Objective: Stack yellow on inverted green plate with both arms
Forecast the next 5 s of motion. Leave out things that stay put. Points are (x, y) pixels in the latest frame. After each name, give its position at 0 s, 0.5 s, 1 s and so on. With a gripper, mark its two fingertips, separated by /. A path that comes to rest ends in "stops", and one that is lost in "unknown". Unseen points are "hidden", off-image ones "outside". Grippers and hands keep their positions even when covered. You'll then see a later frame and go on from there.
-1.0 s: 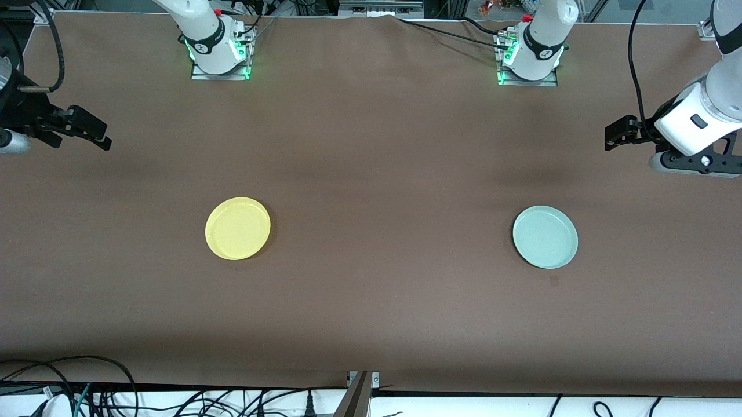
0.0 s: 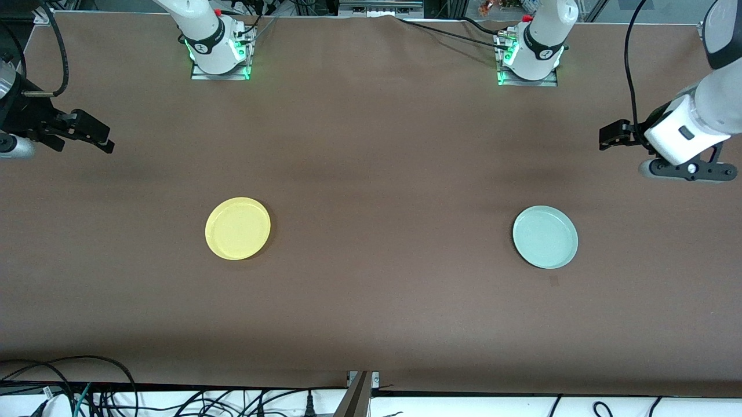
yellow plate: (238, 228) (238, 228) (238, 228) (238, 228) (238, 228) (238, 228) (238, 228) (231, 226) (221, 224) (212, 221) (192, 213)
pale green plate: (545, 236) (545, 236) (545, 236) (545, 236) (545, 236) (547, 236) (565, 238) (549, 232) (514, 223) (480, 214) (459, 211)
robot's left gripper: (602, 145)/(647, 149) (589, 194)/(627, 202) (575, 234)/(607, 249) (561, 245)/(589, 262) (564, 249)/(579, 258) (571, 254)/(572, 254) (589, 258)/(590, 259) (596, 264)/(597, 265) (550, 245)/(551, 245) (485, 209)/(486, 210) (462, 202)/(462, 202)
robot's right gripper: (64, 148)/(110, 150) (65, 147)/(110, 149) (70, 144)/(115, 144) (90, 151)/(134, 145) (148, 211)/(184, 207) (181, 233)/(211, 229) (195, 234)/(213, 231) (203, 233)/(207, 233) (198, 235)/(198, 235) (173, 227)/(174, 227) (153, 217)/(153, 217)

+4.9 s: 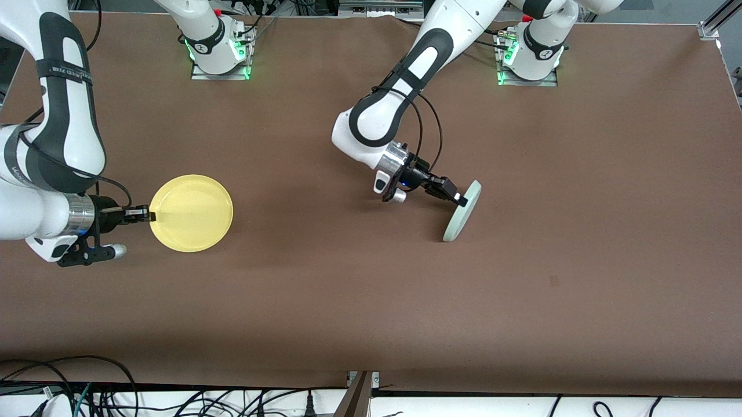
yellow plate: (191, 213) (194, 212) (195, 212) (214, 221) (300, 231) (390, 224) (423, 214) stops
pale green plate: (461, 211) (452, 212) (424, 212) stops
robot's left gripper: (466, 203)/(466, 203) (440, 204)/(448, 203) (383, 191)/(411, 194) (418, 215)/(455, 215) (535, 222)/(581, 221) (587, 183)/(637, 184) (627, 149)/(675, 148) (622, 153)/(666, 152) stops
robot's right gripper: (152, 218)/(153, 217) (155, 217)/(155, 217) (156, 217)/(156, 217) (169, 222)/(170, 222) (261, 229)/(261, 229) (364, 211)/(365, 211) (398, 199)/(399, 199) (385, 202)/(399, 208) (308, 208)/(340, 222) (208, 183)/(245, 193) (121, 144)/(160, 148)

